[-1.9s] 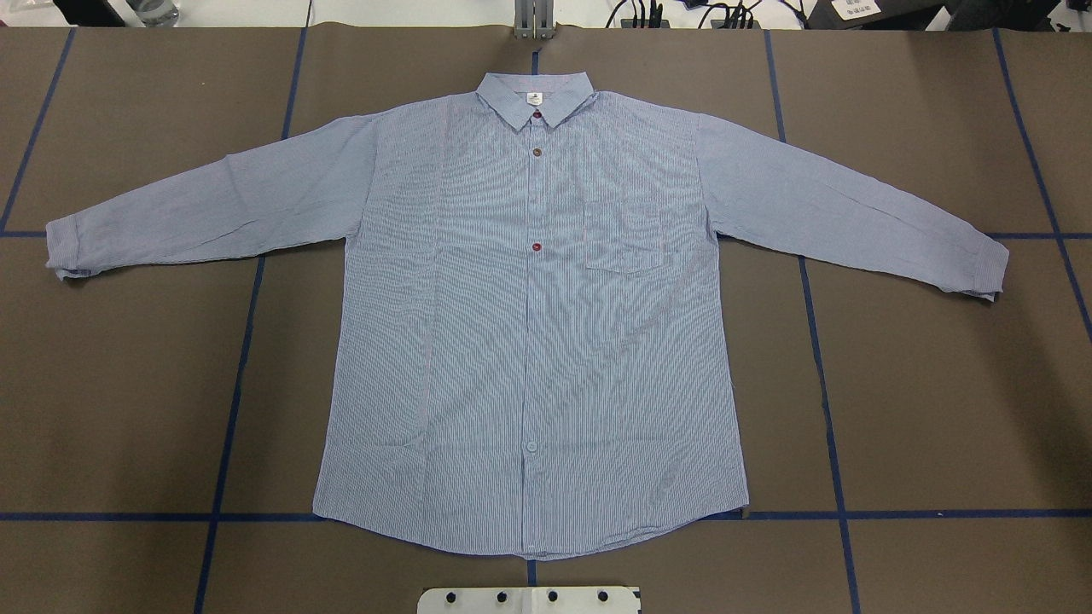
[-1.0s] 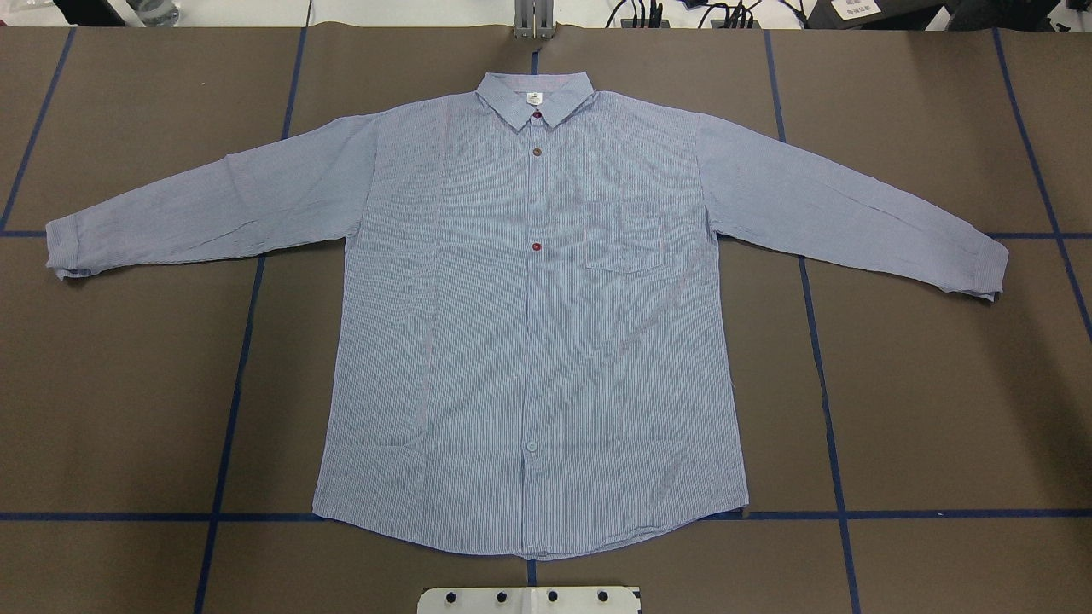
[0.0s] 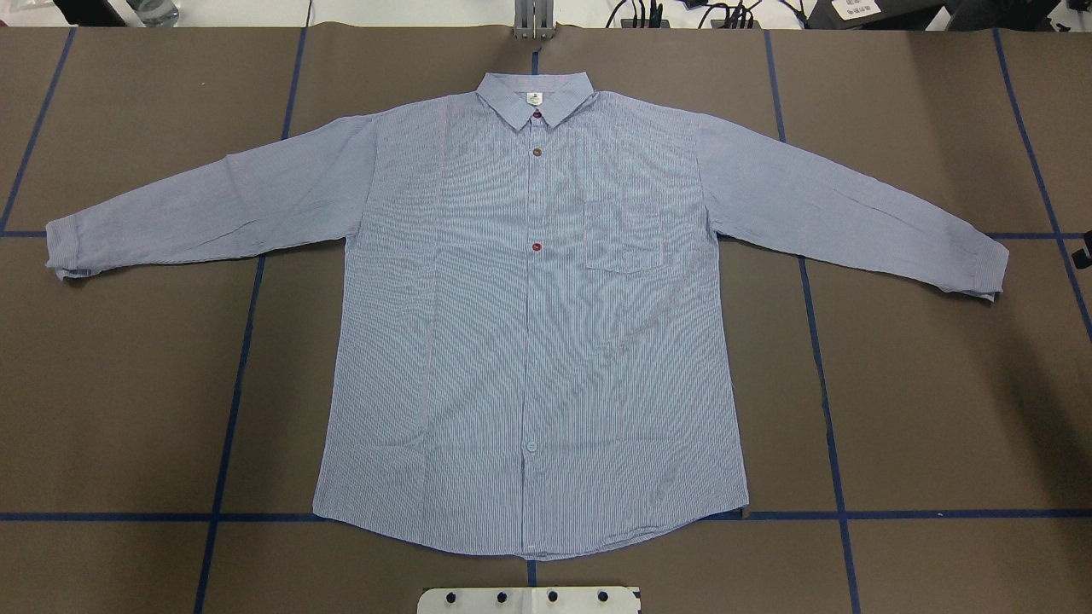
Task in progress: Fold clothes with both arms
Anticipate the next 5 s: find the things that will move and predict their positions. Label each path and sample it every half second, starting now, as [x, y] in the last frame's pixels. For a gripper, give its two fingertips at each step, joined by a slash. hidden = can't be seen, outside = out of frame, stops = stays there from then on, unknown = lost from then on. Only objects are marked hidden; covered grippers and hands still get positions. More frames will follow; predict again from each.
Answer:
light blue striped shirt: [531, 298] [531, 298] [531, 298] [531, 298] [530, 298] [529, 298] [522, 299] [507, 304] [495, 308] stops
robot's right gripper: [1080, 264]/outside [1017, 245]/[1077, 260] [972, 270]/[1025, 292] [967, 277]/[1016, 299] [975, 284]/[995, 294] [969, 268]/[970, 269] [895, 207]/[896, 208] [691, 175]/[692, 176] [562, 151]/[563, 152] [506, 147]/[507, 148] [485, 150]/[486, 151]

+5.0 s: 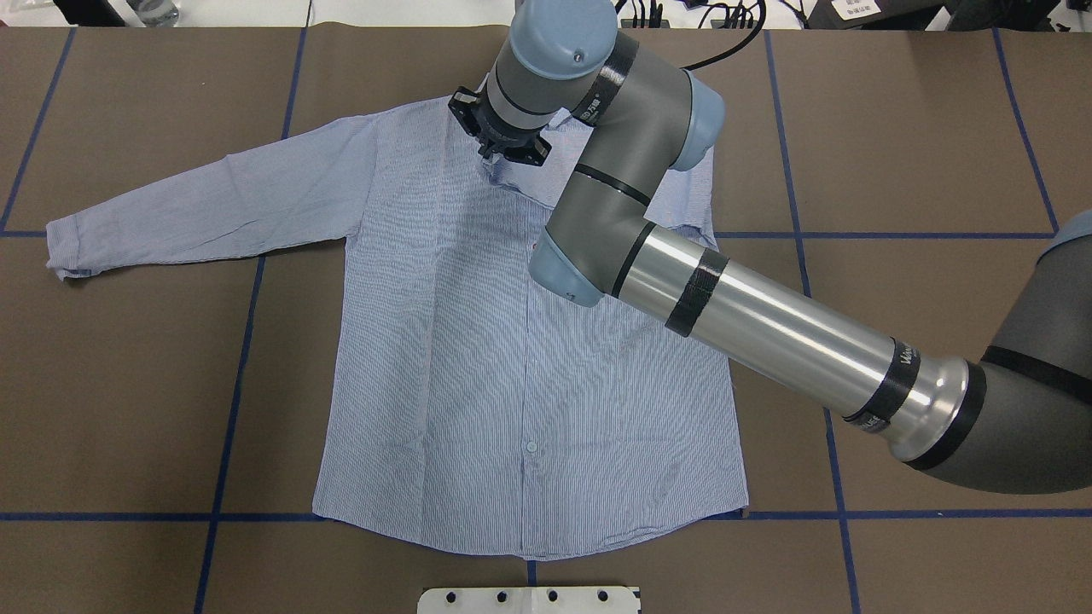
robot's left gripper: outside outside outside outside outside outside/[11, 223] outside/[25, 237] [31, 250]/[66, 236] [47, 261]/[79, 248] [49, 267]/[76, 256] [56, 272]/[79, 263]
robot's right gripper: [486, 150]/[487, 151] [477, 151]/[478, 152] [445, 149]/[469, 164] [417, 136]/[474, 174] [490, 149]/[544, 188] [583, 142]/[634, 184] [644, 126]/[693, 171] [662, 133]/[712, 179] [664, 140]/[713, 186] stops

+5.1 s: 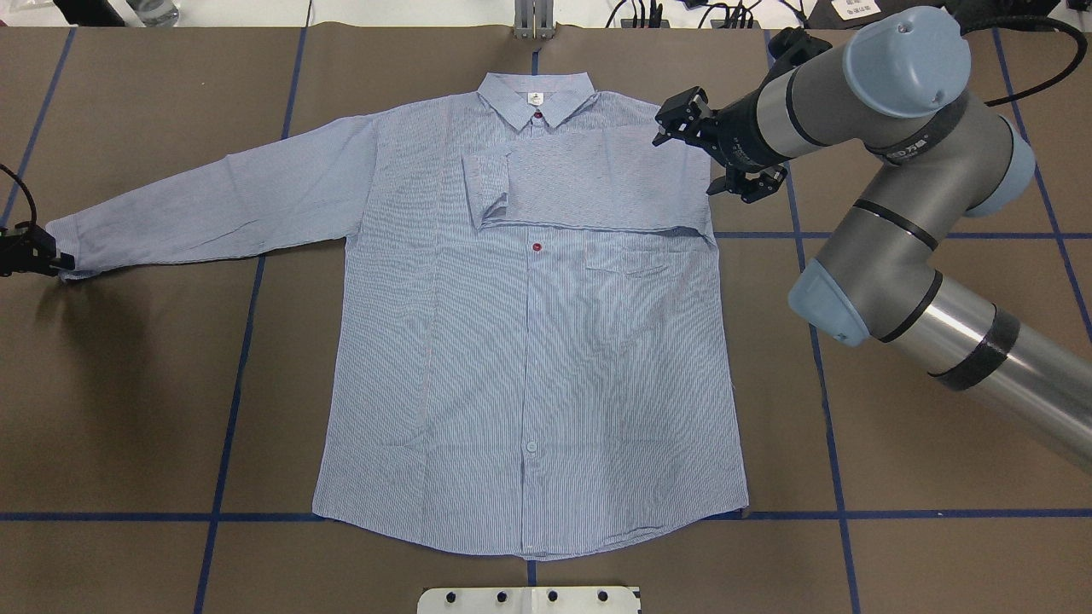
light blue striped shirt: [486, 310] [493, 310] [507, 314] [523, 319] [530, 324] stops
robot's left gripper: [59, 271]/[77, 264] [92, 248]/[93, 247] [228, 172]/[229, 171] [403, 158]/[403, 157] [528, 149]/[528, 149] [598, 165]/[599, 165] [623, 189]/[629, 184] [632, 191]/[686, 152] [597, 206]/[650, 168] [504, 237]/[562, 209] [416, 255]/[472, 234]
robot's right gripper: [658, 142]/[708, 187] [657, 141]/[707, 186] [665, 132]/[714, 178] [706, 114]/[753, 163] [755, 89]/[801, 140] [769, 86]/[816, 134] [773, 87]/[820, 134] [777, 88]/[824, 136] [776, 92]/[824, 139] [748, 185]/[796, 232] [707, 333]/[753, 381]

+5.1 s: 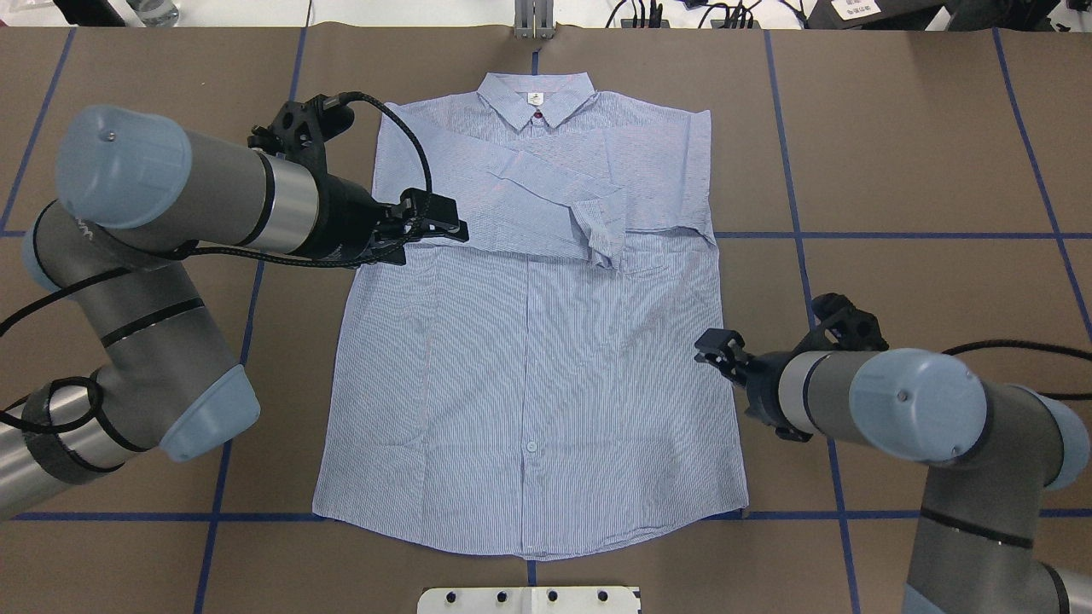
robot's left gripper: [407, 256]/[464, 235] [381, 258]/[439, 237] [378, 257]/[436, 235] [371, 258]/[428, 236] [368, 260]/[425, 238] [349, 273]/[406, 248] [294, 367]/[341, 346] [276, 448]/[334, 424] [291, 499]/[341, 474] [304, 519]/[343, 500] [308, 523]/[341, 507]
robot's right gripper: [702, 356]/[748, 405] [696, 436]/[740, 488] [712, 461]/[751, 510] [722, 474]/[761, 522] [731, 494]/[746, 513] [730, 502]/[730, 503] [728, 494]/[729, 494] [736, 490]/[737, 490] stops

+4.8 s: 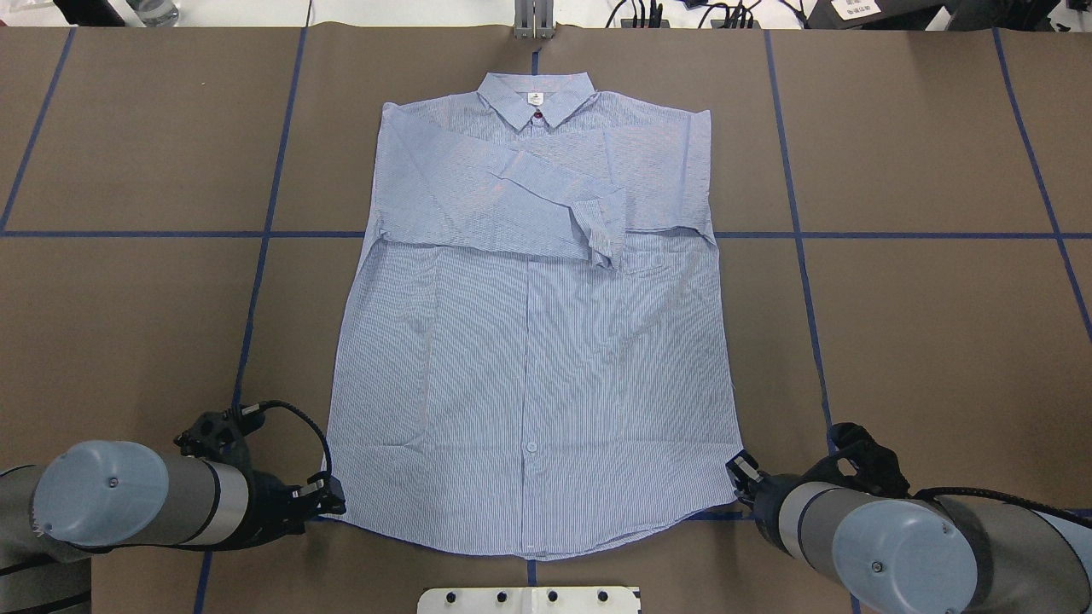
light blue striped shirt: [532, 326] [533, 326] [533, 326] [534, 325] [536, 322] [539, 312] [541, 296] [542, 259] [543, 223] [542, 217] [541, 211]
robot's left gripper: [306, 523]/[343, 505] [307, 520]/[340, 504] [307, 514]/[340, 498] [321, 505]/[329, 501] [332, 495]/[333, 494] [343, 488]/[343, 488] [337, 396]/[337, 396] [335, 304]/[336, 303] [325, 252]/[325, 252] [322, 225]/[322, 224] [329, 181]/[329, 180]
robot's right gripper: [741, 490]/[742, 491] [743, 490]/[743, 491] [744, 490]/[744, 490] [746, 490]/[746, 490] [748, 489]/[749, 490] [759, 456]/[759, 457] [755, 382]/[755, 383] [758, 304]/[758, 305] [763, 238]/[764, 239] [766, 206]/[767, 207] [768, 174]/[768, 175]

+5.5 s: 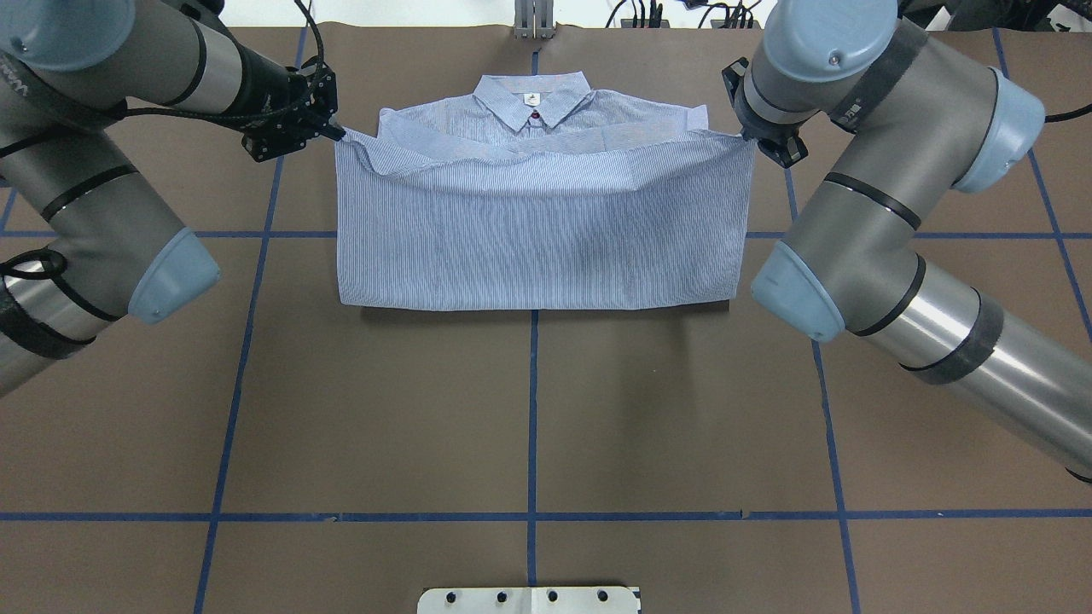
robot's left gripper: [340, 132]/[340, 132] [350, 91]/[350, 91] [364, 81]/[365, 80] [367, 81]/[367, 80] [349, 84]/[362, 71] [332, 71]/[350, 52] [315, 90]/[333, 71] [312, 93]/[330, 73] [306, 98]/[324, 79] stops
robot's right gripper: [749, 132]/[749, 133] [725, 96]/[726, 97] [716, 86]/[717, 87] [713, 107]/[713, 107] [707, 98]/[716, 110] [699, 79]/[723, 115] [709, 179]/[735, 220] [713, 244]/[740, 283] [710, 249]/[735, 285] [719, 264]/[722, 267] [711, 263]/[711, 264]

